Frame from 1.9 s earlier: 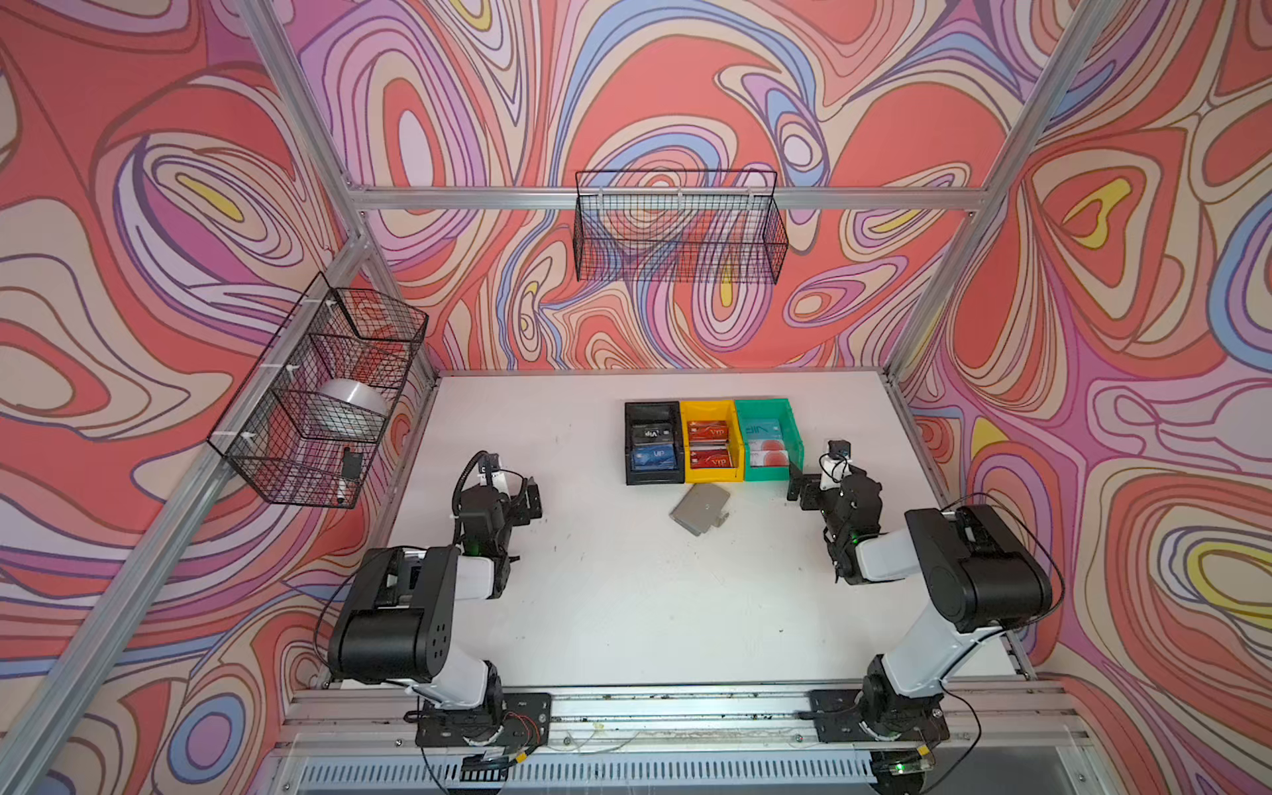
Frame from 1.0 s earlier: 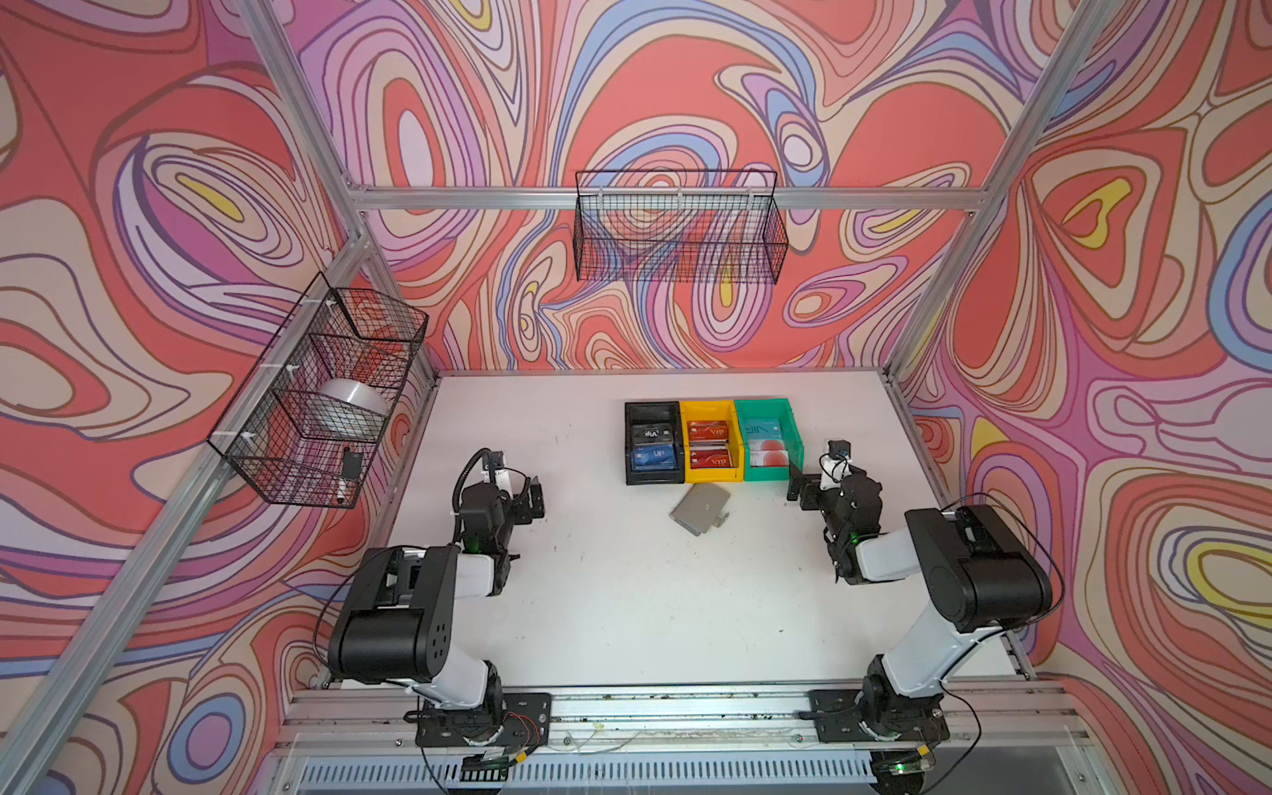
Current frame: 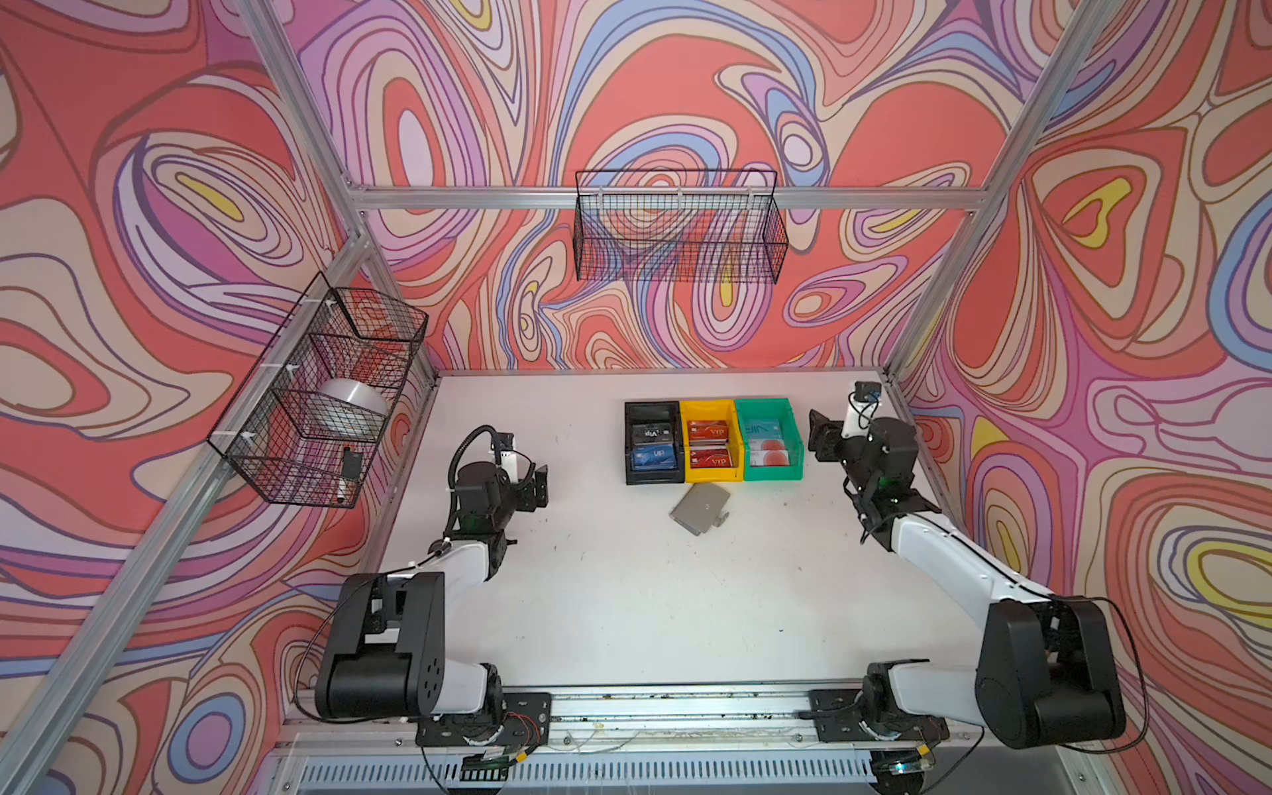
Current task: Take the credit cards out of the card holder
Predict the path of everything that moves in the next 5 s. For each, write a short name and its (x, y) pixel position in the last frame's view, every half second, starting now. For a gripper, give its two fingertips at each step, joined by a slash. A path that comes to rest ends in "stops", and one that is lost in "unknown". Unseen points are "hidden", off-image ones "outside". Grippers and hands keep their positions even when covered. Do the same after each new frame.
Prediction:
grey card holder: (700, 509) (700, 509) (700, 509) (699, 509) (696, 509) (690, 510) (697, 501) (695, 516) (688, 536) (680, 541) (673, 546)
robot's left gripper: (506, 464)/(546, 468) (554, 459)/(584, 465) (589, 495)/(615, 495) (592, 502)/(617, 500) (592, 499)/(616, 497) (592, 506)/(613, 504) (590, 505)/(609, 504) (590, 503)/(608, 502) (587, 508)/(606, 507) (583, 507)/(600, 503) (581, 502)/(594, 494)
robot's right gripper: (811, 413)/(845, 413) (730, 470)/(752, 470) (716, 497)/(735, 505) (710, 499)/(727, 508) (707, 489)/(719, 497) (697, 495)/(704, 500) (703, 497)/(704, 498) (697, 497)/(698, 497) (665, 531)/(675, 527) (645, 547)/(658, 543) (639, 559)/(652, 555)

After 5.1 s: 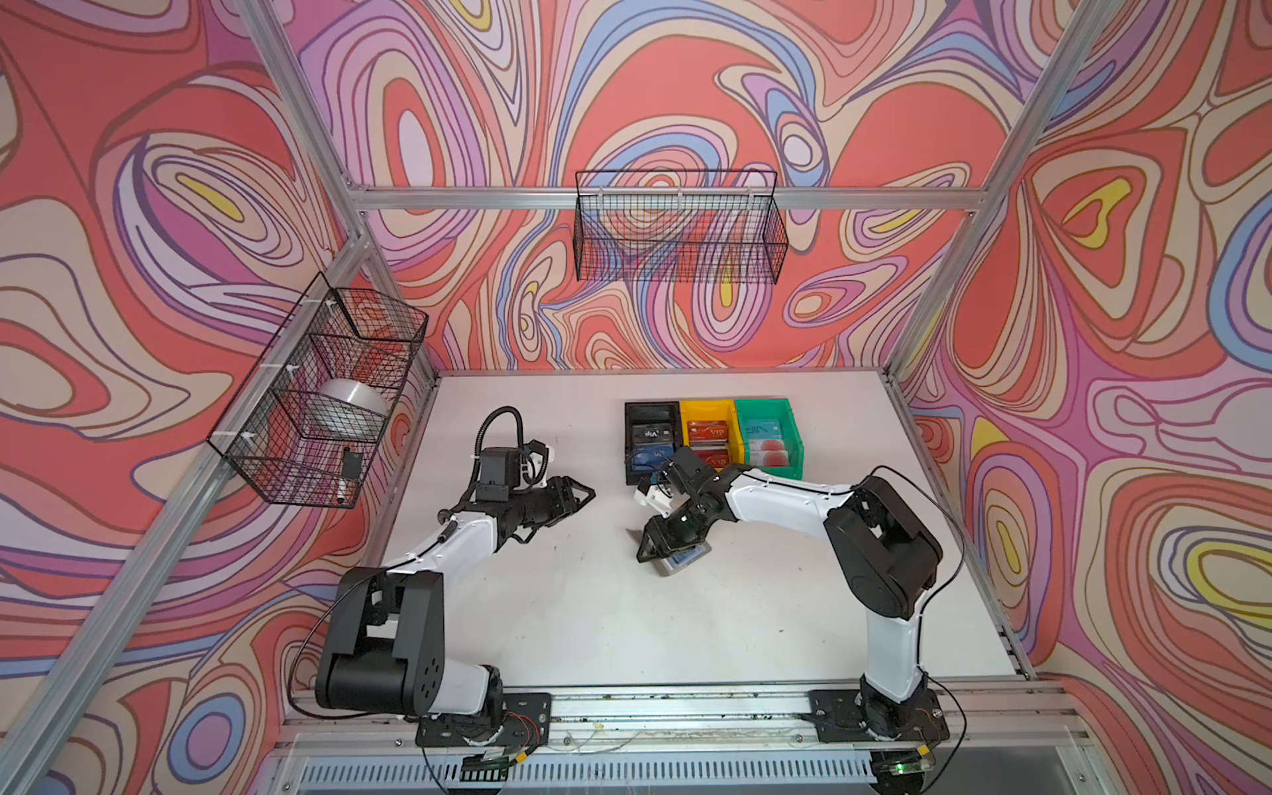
robot's left gripper: (581, 502)/(594, 494) (585, 501)/(596, 493) (620, 503)/(628, 497) (636, 522)/(640, 518) (648, 538)/(649, 537) (640, 563)/(640, 562) (649, 540)/(650, 539) (654, 550)/(657, 548) stops
robot's right gripper: (639, 559)/(652, 556) (643, 554)/(659, 550) (669, 550)/(683, 545) (684, 524)/(693, 522) stops

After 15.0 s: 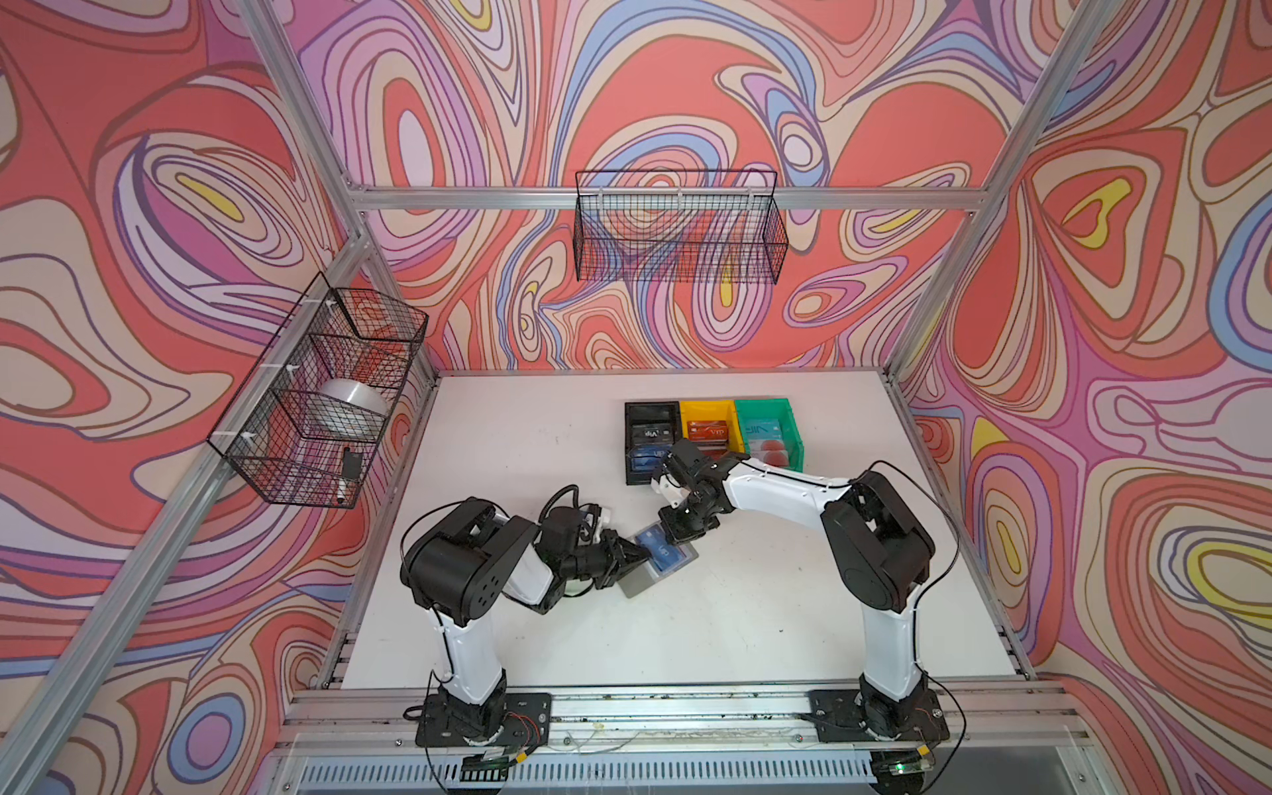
blue credit card: (660, 549) (660, 549) (660, 549) (660, 549) (660, 549) (660, 549) (657, 549) (656, 549) (653, 550) (644, 555) (633, 560)
robot's left gripper: (648, 557)/(650, 555) (647, 559)/(648, 557) (647, 560)/(648, 558) (649, 559)/(651, 557) (650, 557)/(651, 556) (650, 557)/(650, 557) (646, 558)/(647, 557) (646, 560)/(646, 560) (642, 561)/(642, 561) (636, 565)/(636, 565) (623, 572)/(623, 572)

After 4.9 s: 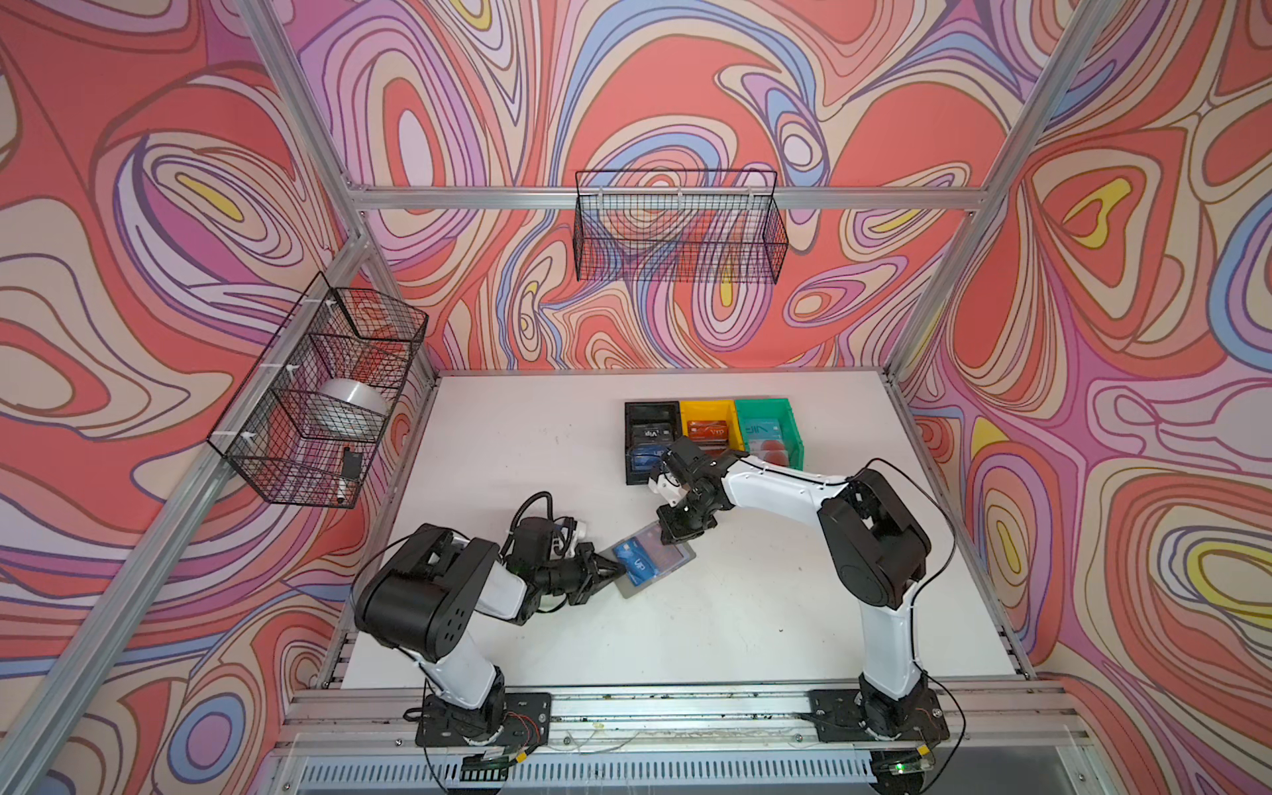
blue credit card: (634, 560) (628, 556) (638, 528) (644, 523) (642, 527) (642, 525) (642, 525) (642, 526) (643, 528) (652, 497) (659, 469)
robot's left gripper: (624, 572)/(624, 572) (618, 563)/(618, 563) (629, 535)/(629, 535) (631, 535)/(631, 535) (631, 536)/(631, 536) (631, 535)/(631, 535) (632, 535)/(632, 535) (632, 535)/(632, 535) (629, 544)/(629, 544) stops
robot's right gripper: (664, 542)/(669, 541) (663, 542)/(673, 538) (658, 525)/(669, 522) (651, 525)/(661, 524) (664, 510)/(673, 511) (659, 512)/(667, 514) (653, 515)/(660, 517) (647, 523)/(652, 525) (649, 525)/(649, 525) (657, 497)/(658, 497) (675, 448)/(675, 447)

